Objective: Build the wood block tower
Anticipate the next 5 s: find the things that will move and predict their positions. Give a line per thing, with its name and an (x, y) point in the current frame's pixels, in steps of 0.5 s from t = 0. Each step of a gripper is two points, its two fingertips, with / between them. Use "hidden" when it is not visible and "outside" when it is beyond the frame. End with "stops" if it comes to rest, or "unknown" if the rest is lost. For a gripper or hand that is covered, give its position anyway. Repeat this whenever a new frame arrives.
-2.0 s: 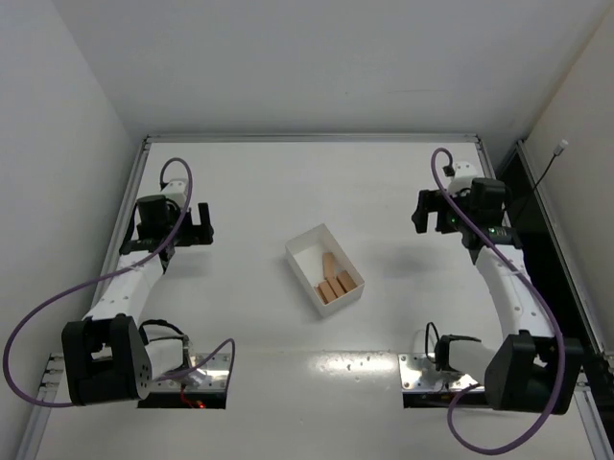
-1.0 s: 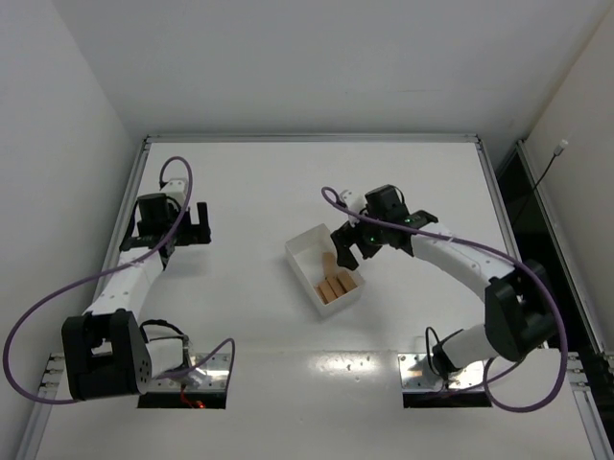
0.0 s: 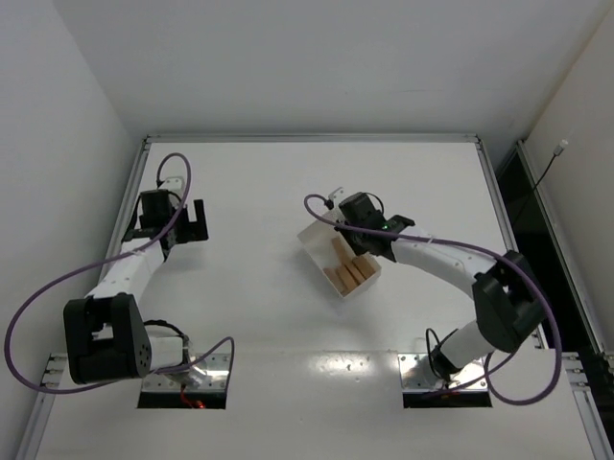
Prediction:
white plastic bin: (339, 254) (328, 236) (327, 222) (318, 216) (319, 213) (318, 206) (328, 195) (339, 178) (360, 173) (417, 176) (423, 176)
wood block with printed mark: (341, 251) hidden hidden (239, 264) stops
wood block: (346, 278) hidden hidden hidden hidden (285, 268) (275, 266) (259, 261) stops
wood block: (355, 272) hidden hidden (293, 269) (290, 269) (297, 275) (293, 277) (281, 278) stops
wood block: (335, 280) hidden hidden hidden hidden (294, 259) (290, 264) stops
wood block: (364, 266) hidden (332, 235) hidden hidden hidden hidden (315, 275) stops
robot's left gripper: (174, 233)/(206, 230) (160, 232)/(194, 228) (156, 233)/(190, 229) (155, 233)/(189, 229) (155, 233)/(189, 229) (154, 231)/(189, 226) (153, 228)/(188, 223) (157, 225)/(191, 220) (166, 224)/(199, 220) stops
robot's right gripper: (354, 242)/(354, 242) (334, 220)/(334, 220) (323, 216)/(323, 216) (306, 204)/(306, 204) (308, 207)/(308, 207) (313, 188)/(313, 188) (313, 188)/(313, 188) (349, 167)/(349, 167) (376, 156)/(376, 156) (437, 167)/(437, 167) (443, 177)/(444, 177)

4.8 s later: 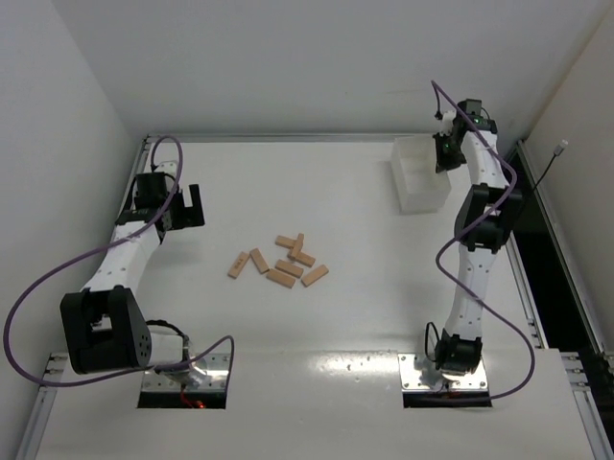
wood block: (315, 275) (315, 275) (315, 275) (315, 275) (315, 275) hidden hidden hidden (324, 272) (305, 230) (295, 228)
robot's right gripper: (438, 170)/(438, 170) (436, 177)/(458, 176) (422, 161)/(451, 154) (328, 251)/(343, 233) (329, 297)/(333, 273) (318, 297)/(315, 272) (310, 292)/(307, 270) (307, 287)/(305, 279) (317, 288)/(316, 284) (286, 221)/(286, 216) (282, 217)/(283, 213)

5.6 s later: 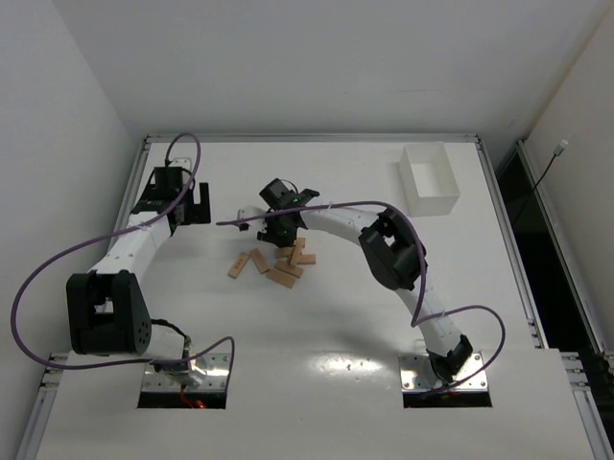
wood block: (281, 278) (277, 289) stops
wood block: (289, 268) (297, 292) (300, 301) stops
wood block: (292, 242) (308, 263) (309, 233) (306, 218) (307, 232) stops
wood block: (302, 259) (313, 283) (318, 292) stops
wood block: (296, 253) (307, 278) (312, 287) stops
wood block: (288, 252) (297, 276) (301, 285) stops
robot's left gripper: (171, 217)/(205, 216) (171, 216)/(204, 214) (171, 216)/(204, 214) (170, 216)/(203, 214) (170, 217)/(203, 215) (171, 218)/(204, 216) (173, 218)/(206, 216) (202, 245)/(231, 247) (226, 262)/(247, 267) (231, 269)/(249, 274) (227, 266)/(254, 274)
robot's right gripper: (280, 244)/(280, 240) (296, 274)/(296, 270) (297, 225)/(300, 221) (303, 214)/(307, 213) (306, 229)/(310, 229) (304, 226)/(310, 226) (296, 228)/(321, 225) (350, 178)/(380, 164) (361, 204)/(387, 190) (360, 206)/(384, 195) (358, 207)/(381, 196)

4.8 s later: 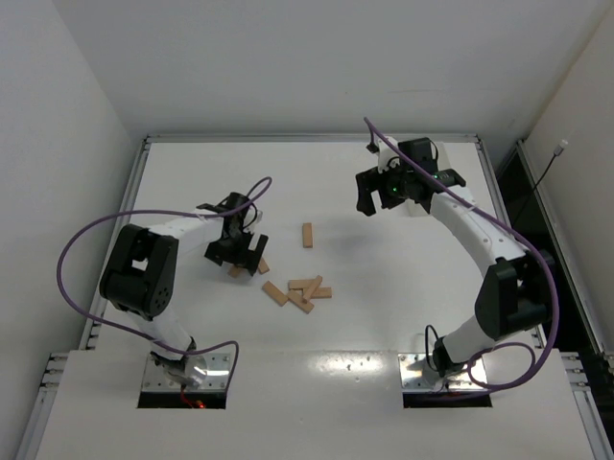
wood block with printed mark: (239, 264) (238, 264) (234, 263) (264, 235) (294, 228) (305, 227) (306, 228) (307, 227) (307, 230) stops
robot's left gripper: (226, 266)/(254, 274) (235, 268)/(247, 271) (234, 267)/(239, 267) (267, 227)/(271, 227) (295, 223)/(300, 223) (304, 232)/(309, 232) (307, 231)/(311, 231) (308, 230)/(313, 230) (307, 233)/(312, 233) stops

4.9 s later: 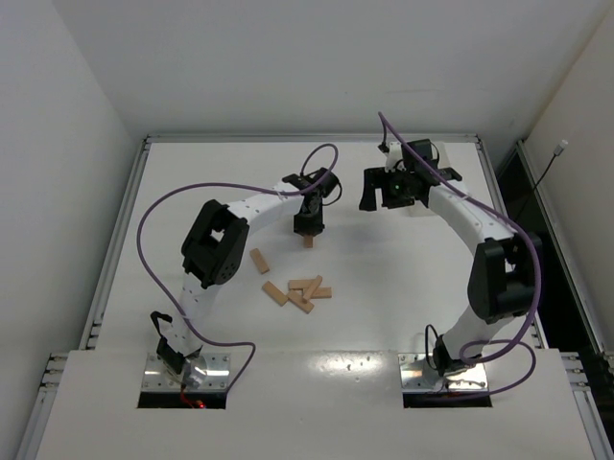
robot's left gripper: (308, 235)/(313, 235) (297, 234)/(324, 234) (299, 237)/(316, 237) (301, 234)/(312, 234) (305, 233)/(310, 233) (298, 229)/(303, 229) (287, 229)/(316, 227) (295, 210)/(327, 212) (215, 177)/(250, 174) (150, 179)/(189, 172) (132, 201)/(170, 192)
robot's right gripper: (361, 207)/(382, 204) (360, 207)/(381, 204) (360, 209)/(380, 206) (360, 209)/(380, 206) (359, 209)/(380, 206) (359, 209)/(380, 206) (360, 209)/(380, 206) (369, 216)/(392, 210) (328, 235)/(346, 221) (270, 246)/(288, 233) (263, 267)/(280, 257)

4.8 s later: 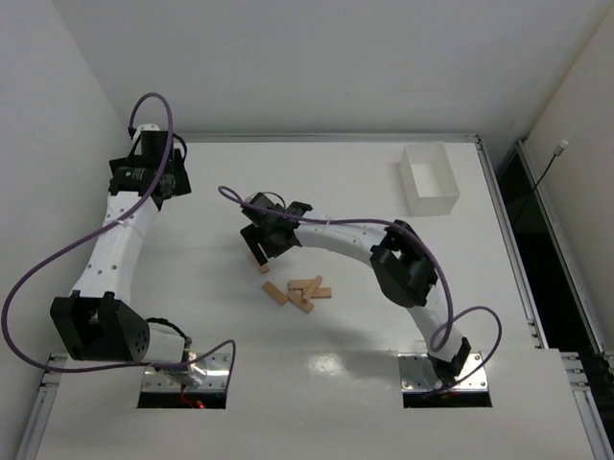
wood block: (259, 261) (259, 261) (259, 261) (259, 261) (268, 255) (285, 228) (295, 213) (298, 216) (298, 221) stops
robot's left gripper: (136, 197)/(174, 189) (127, 208)/(165, 198) (136, 218)/(173, 208) (132, 219)/(169, 208) (134, 223)/(170, 211) (138, 229)/(174, 217) (139, 230)/(175, 218) (140, 232)/(175, 220) stops
robot's right gripper: (262, 260)/(279, 249) (256, 267)/(273, 258) (255, 268)/(271, 258) (252, 265)/(263, 257) (264, 264)/(268, 261) (281, 212)/(286, 211) (295, 210)/(300, 210) (295, 215)/(300, 215) (295, 219)/(300, 219) stops

